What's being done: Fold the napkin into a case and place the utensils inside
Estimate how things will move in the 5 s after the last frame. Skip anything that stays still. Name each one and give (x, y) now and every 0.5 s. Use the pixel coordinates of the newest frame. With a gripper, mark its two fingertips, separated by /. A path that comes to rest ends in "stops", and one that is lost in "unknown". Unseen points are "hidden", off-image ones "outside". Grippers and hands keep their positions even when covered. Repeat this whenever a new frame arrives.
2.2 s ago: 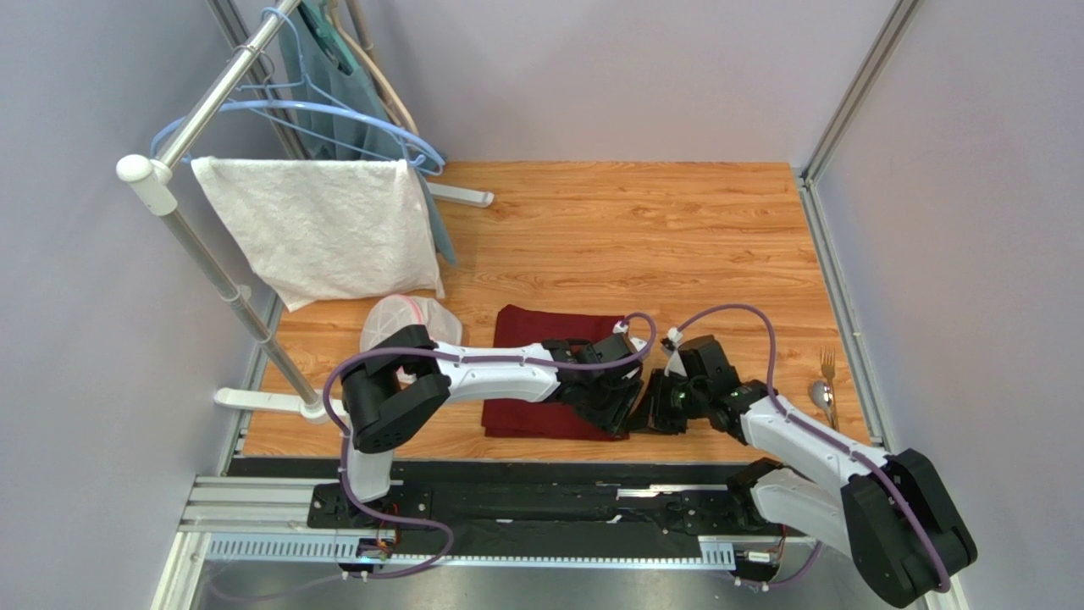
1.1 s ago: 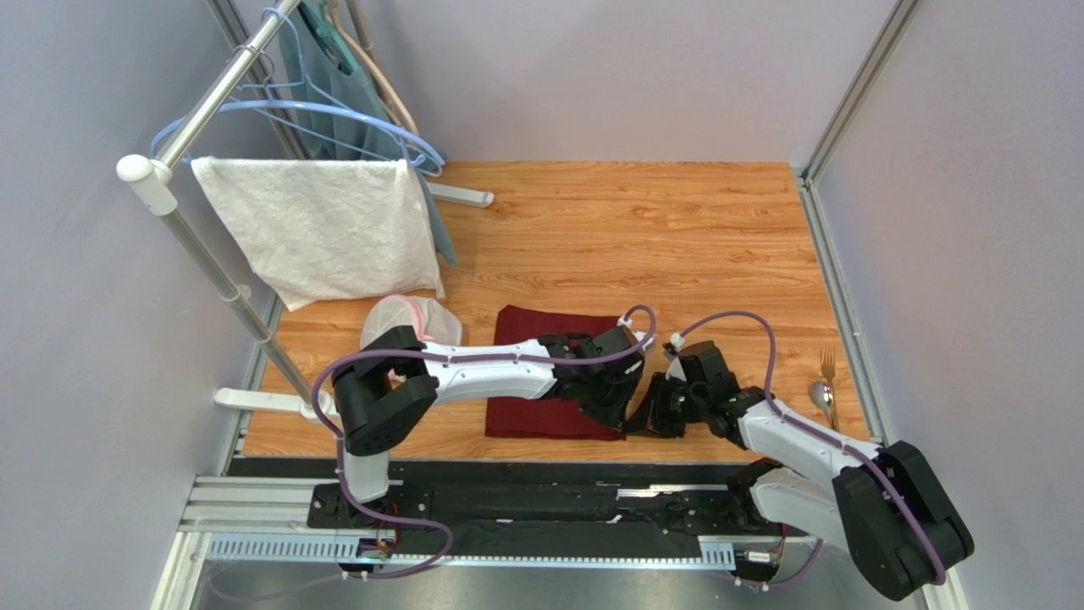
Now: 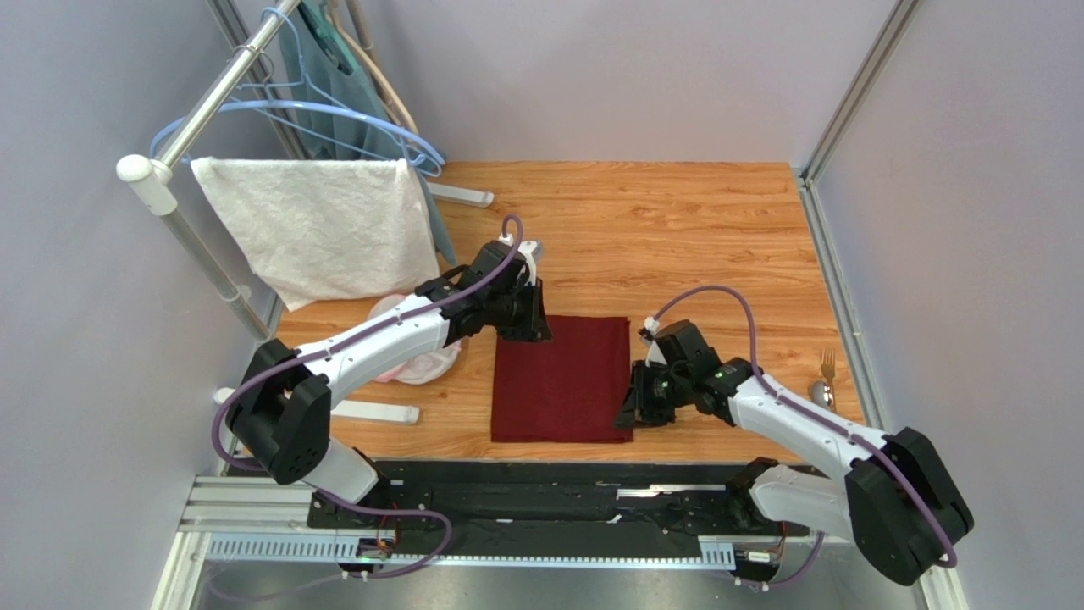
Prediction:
dark red napkin: (562, 380) (571, 383) (572, 385) (578, 374) (580, 371) (584, 371) (607, 377) (613, 383) (613, 383) stops
robot's left gripper: (549, 337)/(551, 337) (542, 338)/(547, 338) (532, 329)/(535, 329) (521, 321)/(523, 321) (527, 312)/(530, 311) (534, 307)/(536, 307) (537, 330)/(544, 329) (491, 301)/(503, 298) (480, 331)/(491, 328) (480, 340)/(495, 337) (505, 364)/(530, 356)
robot's right gripper: (614, 424)/(615, 424) (639, 428)/(639, 428) (604, 334)/(607, 335) (628, 322)/(630, 322) (624, 317)/(627, 318) (626, 394)/(630, 395) (662, 384)/(672, 387) (564, 383)/(594, 372) (542, 407)/(566, 394) (556, 398)/(557, 397) (550, 396)/(550, 396)

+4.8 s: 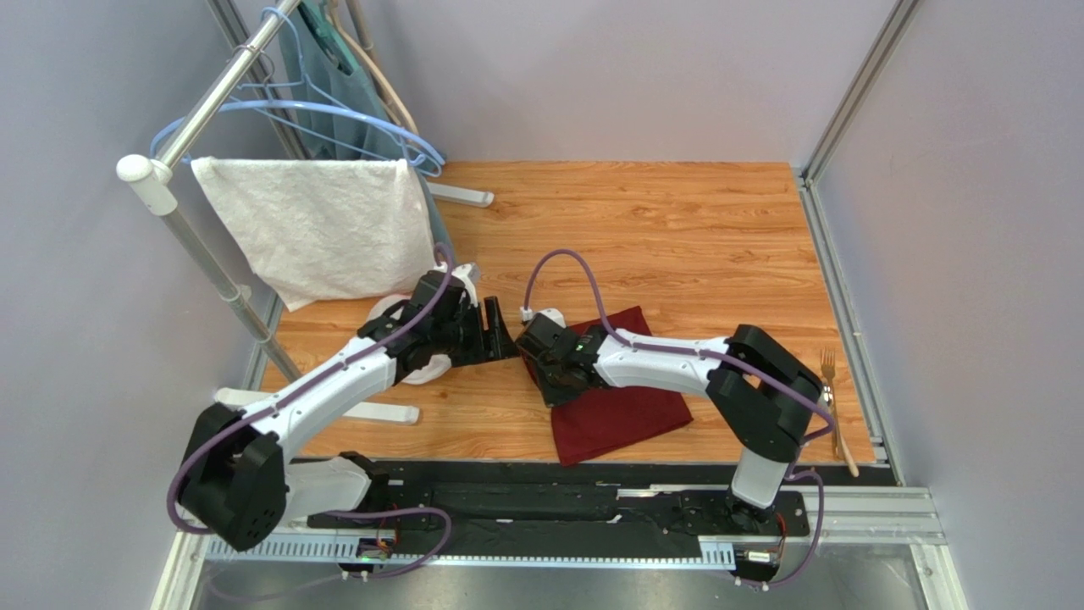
dark red napkin: (606, 386) (605, 391) (602, 393) (594, 396) (599, 396) (614, 392) (625, 386) (624, 379) stops
robot's left gripper: (492, 357)/(517, 352) (521, 375)/(544, 363) (529, 365)/(533, 363) (539, 345)/(539, 345) (549, 346)/(549, 346) (573, 347)/(573, 347) (587, 346)/(587, 346) (584, 335)/(584, 335) (591, 330)/(591, 330) (611, 332)/(611, 332) (614, 337)/(614, 337)
robot's right gripper: (553, 399)/(553, 399) (544, 395)/(544, 395) (541, 398)/(541, 398) (530, 387)/(530, 387) (552, 390)/(552, 390) (580, 390)/(580, 390) (600, 394)/(606, 397) (610, 365)/(626, 370) (617, 360)/(617, 360) stops

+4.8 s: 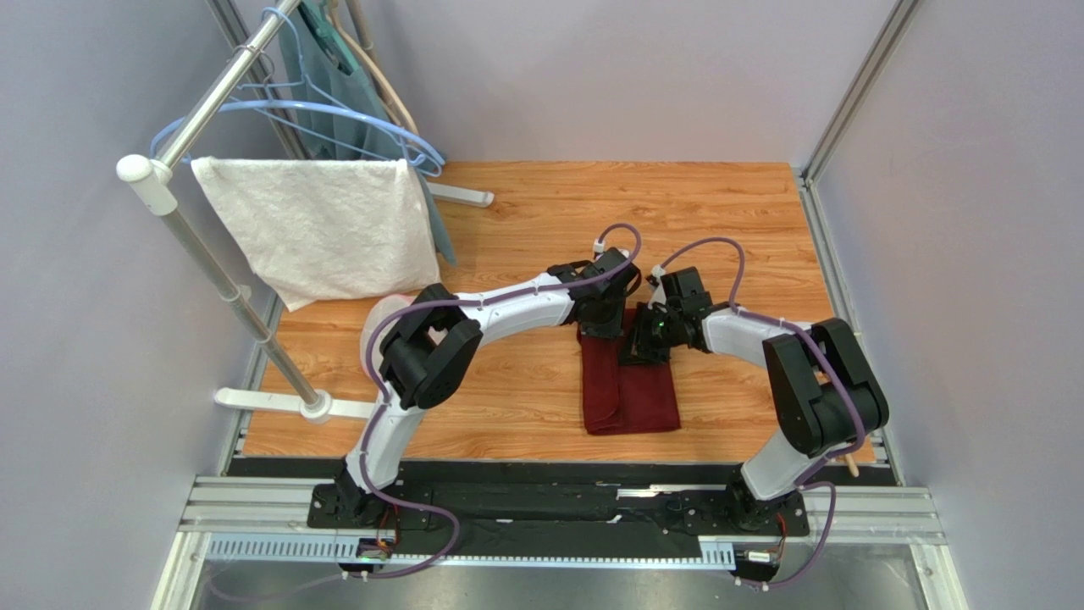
robot's left gripper: (614, 337)/(614, 337) (617, 335)/(617, 335) (617, 337)/(617, 337) (622, 333)/(622, 333) (626, 334)/(626, 334) (628, 334)/(628, 334) (628, 334)/(628, 334) (625, 332)/(632, 333) (603, 326)/(613, 329) (596, 394)/(596, 394) (605, 392)/(605, 392)
robot's right gripper: (615, 360)/(615, 360) (632, 366)/(632, 366) (632, 376)/(632, 376) (632, 376)/(632, 376) (632, 376)/(632, 376) (632, 367)/(632, 367) (614, 391)/(614, 391) (626, 405)/(626, 405) (625, 405)/(625, 405) (624, 403)/(624, 403) (614, 389)/(614, 389)

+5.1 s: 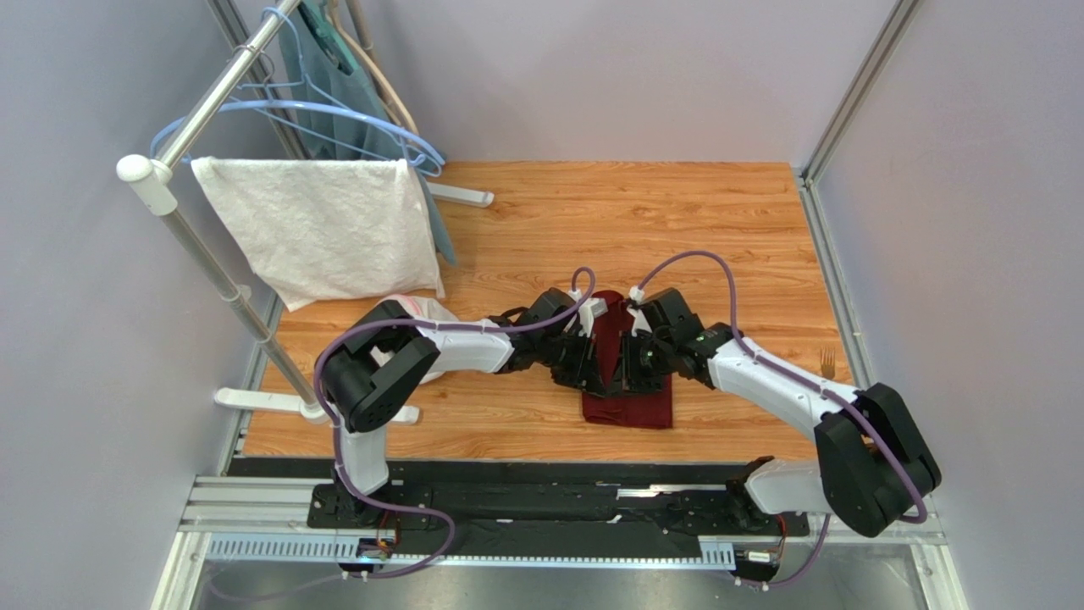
robot's left gripper: (604, 393)/(604, 393) (602, 390)/(602, 390) (597, 415)/(597, 415) (598, 415)/(598, 415) (597, 406)/(599, 407) (610, 368)/(610, 368) (605, 407)/(605, 407) (607, 419)/(607, 419) (615, 372)/(615, 372) (606, 325)/(606, 325) (620, 303)/(620, 303)
robot's right gripper: (608, 393)/(608, 393) (617, 412)/(617, 412) (615, 367)/(615, 367) (615, 322)/(615, 322) (628, 313)/(628, 313) (627, 313)/(627, 313) (627, 330)/(627, 330) (629, 333)/(629, 333) (620, 382)/(620, 382) (610, 393)/(610, 393) (588, 386)/(588, 386)

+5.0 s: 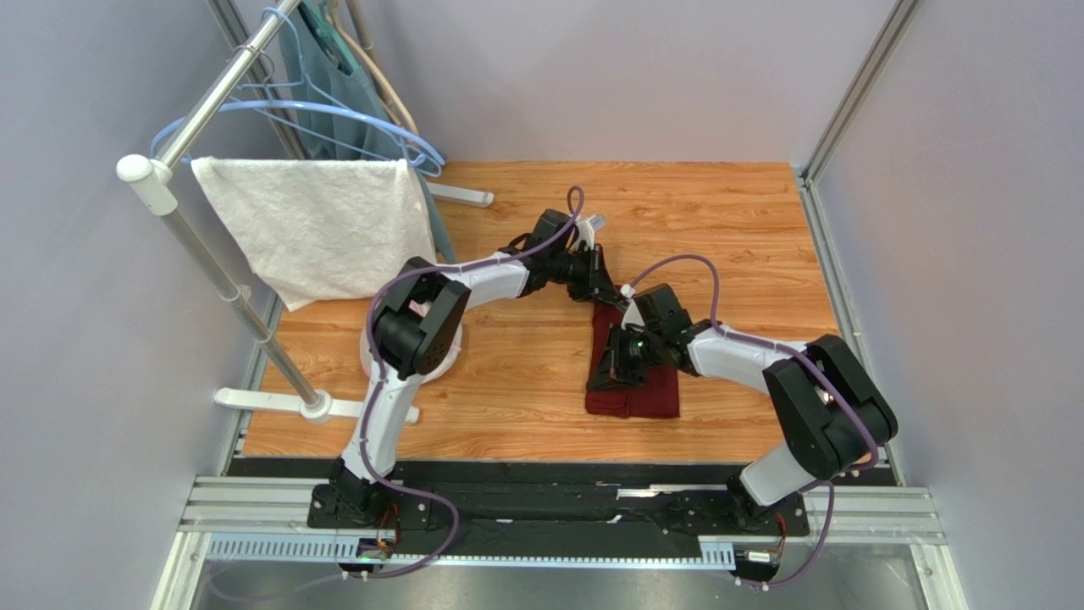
robot's left gripper: (621, 302)/(621, 302) (614, 313)/(614, 313) (613, 312)/(613, 312) (612, 311)/(612, 311) (612, 312)/(612, 312) (612, 312)/(612, 312) (612, 311)/(612, 311) (619, 298)/(619, 298) (623, 303)/(623, 303) (629, 297)/(645, 301) (604, 377)/(623, 387)
robot's right gripper: (587, 385)/(587, 385) (579, 376)/(579, 376) (581, 402)/(581, 402) (590, 325)/(590, 325) (594, 348)/(594, 348) (592, 385)/(592, 385) (611, 408)/(611, 408) (620, 397)/(620, 397) (628, 413)/(628, 413) (681, 350)/(702, 365) (673, 379)/(694, 391)

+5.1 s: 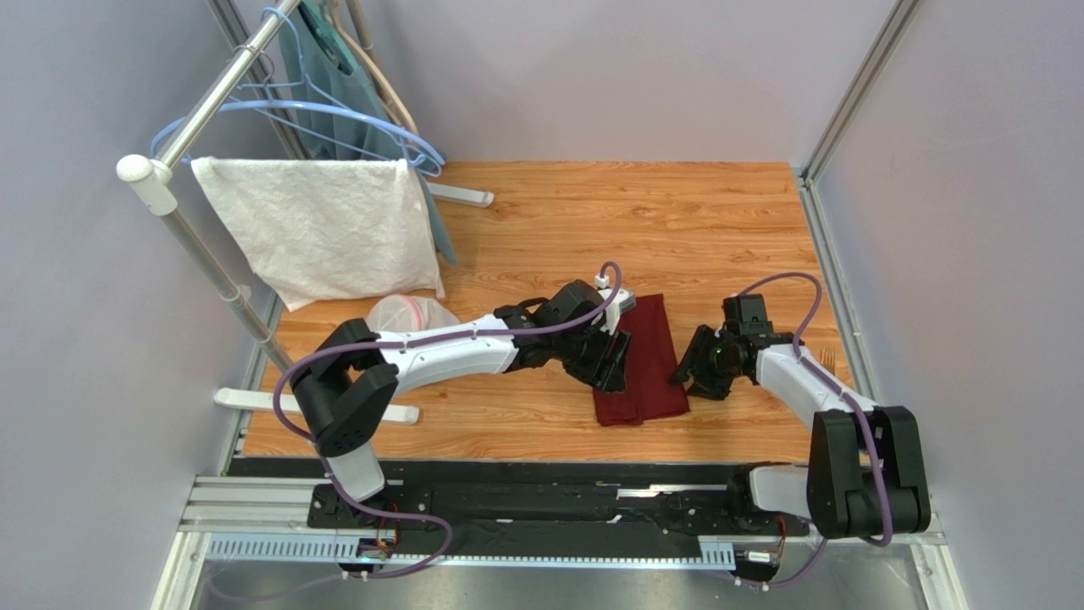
dark red napkin: (633, 361) (613, 359) (616, 361) (613, 361) (620, 366) (619, 368) (617, 374) (629, 375) (650, 380) (650, 374) (627, 373)
robot's left gripper: (605, 377)/(625, 389) (603, 375)/(633, 398) (631, 382)/(658, 406) (637, 406)/(651, 417) (637, 414)/(637, 414) (636, 408)/(636, 408) (640, 414)/(640, 414) (651, 420)/(651, 420) (671, 420)/(671, 420) (661, 418)/(661, 418) (654, 418)/(654, 418)
robot's right gripper: (670, 381)/(687, 391) (643, 392)/(659, 402) (686, 359)/(710, 382) (680, 352)/(705, 374) (654, 349)/(679, 371) (648, 346)/(666, 365) (661, 346)/(666, 351) (676, 342)/(676, 342) (700, 342)/(700, 342) (702, 341)/(702, 341) (679, 337)/(679, 337)

